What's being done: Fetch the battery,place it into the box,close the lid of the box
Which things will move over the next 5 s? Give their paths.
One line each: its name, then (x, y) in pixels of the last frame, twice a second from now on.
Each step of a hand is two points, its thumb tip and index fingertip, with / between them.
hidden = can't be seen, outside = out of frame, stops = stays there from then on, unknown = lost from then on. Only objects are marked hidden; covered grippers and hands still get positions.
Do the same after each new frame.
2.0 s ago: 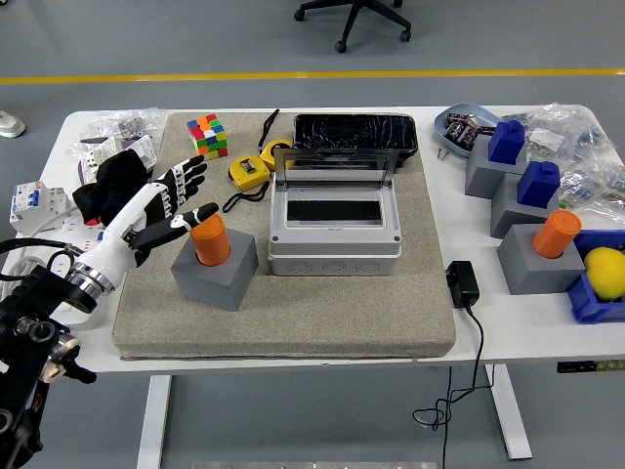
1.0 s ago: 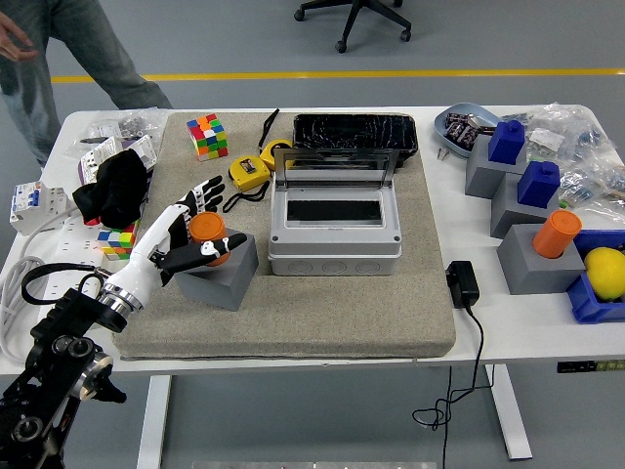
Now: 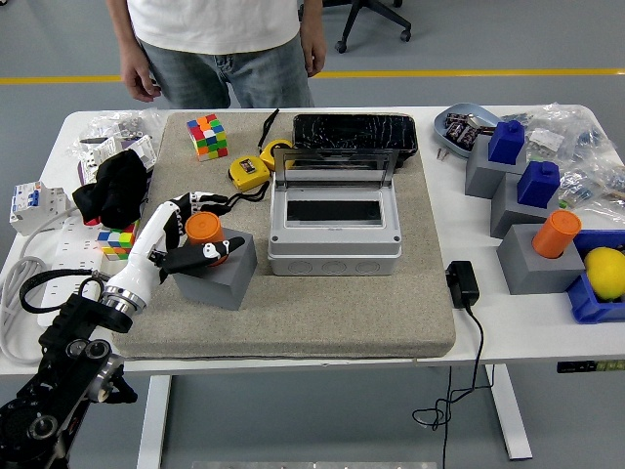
orange cylindrical battery: (207, 239) (208, 239) (209, 240) (212, 240) (200, 244) (190, 236) (216, 191) (312, 184) (369, 209) (343, 203) (329, 201)
gray block with round socket: (215, 267) (215, 267) (216, 267) (217, 269) (207, 277) stops
black and white robot hand: (243, 240)/(228, 201) (248, 237)/(233, 203) (257, 238)/(240, 204) (260, 241)/(241, 215) (254, 230)/(221, 221) (241, 212)/(208, 206) (278, 180)/(239, 163) (380, 206)/(345, 165) (433, 248)/(406, 197) (403, 234)/(375, 192) (389, 228)/(359, 191)
human hand on the left: (154, 92)/(159, 95) (228, 63)/(228, 69) (250, 65)/(257, 68) (247, 68)/(254, 71) (247, 67)/(254, 71) (244, 71)/(251, 75) (244, 71)/(251, 75) (245, 66)/(252, 70) stops
human hand on the right: (309, 68)/(310, 75) (376, 96)/(384, 102) (394, 92)/(395, 99) (391, 89)/(394, 97) (391, 90)/(394, 99) (393, 92)/(396, 100) (365, 108)/(376, 117) (330, 150)/(339, 163) (334, 156)/(329, 175) stops

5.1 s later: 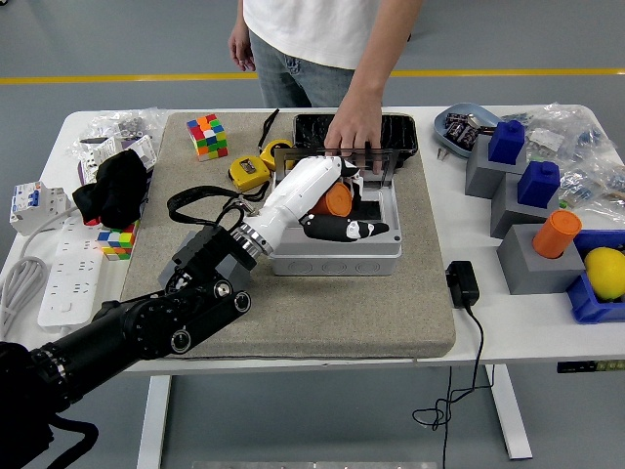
orange cylindrical battery: (328, 200) (326, 205) (322, 204) (325, 212) (330, 218) (339, 217) (348, 219) stops
black and white robot hand: (388, 228)/(358, 191) (384, 234)/(356, 198) (379, 234)/(353, 198) (380, 244)/(355, 208) (427, 265)/(418, 223) (478, 260)/(483, 219) (430, 157)/(434, 130) (351, 108)/(339, 81) (357, 161)/(334, 122) (376, 194)/(354, 150) (393, 214)/(373, 165)

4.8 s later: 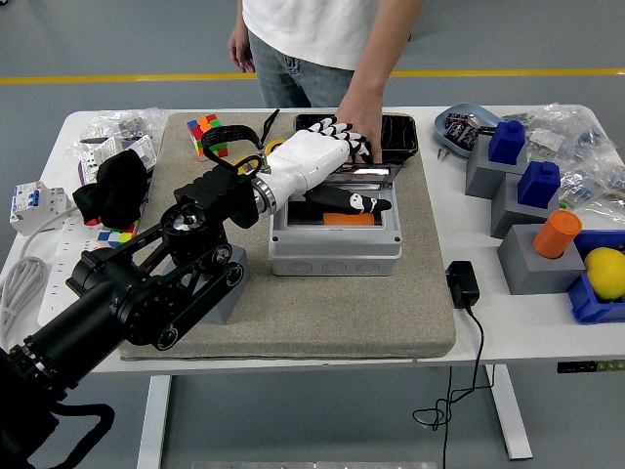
transparent hinged box lid: (336, 175) (336, 186) (335, 204) stops
black and white robot hand: (391, 205)/(368, 154) (394, 230)/(377, 183) (398, 242)/(381, 197) (354, 156)/(353, 116) (71, 57)/(126, 44) (21, 99)/(25, 92) (68, 144)/(45, 131) (85, 152)/(58, 138) (88, 151)/(60, 135) (87, 150)/(59, 133) (87, 146)/(58, 128)
human hand on the left: (245, 67)/(252, 70) (246, 61)/(253, 65) (252, 37)/(256, 43) outside outside outside outside outside outside outside outside
human hand on the right: (334, 156)/(328, 176) (334, 156)/(328, 176) (326, 150)/(328, 163) (294, 124)/(330, 117) outside outside outside outside outside outside outside

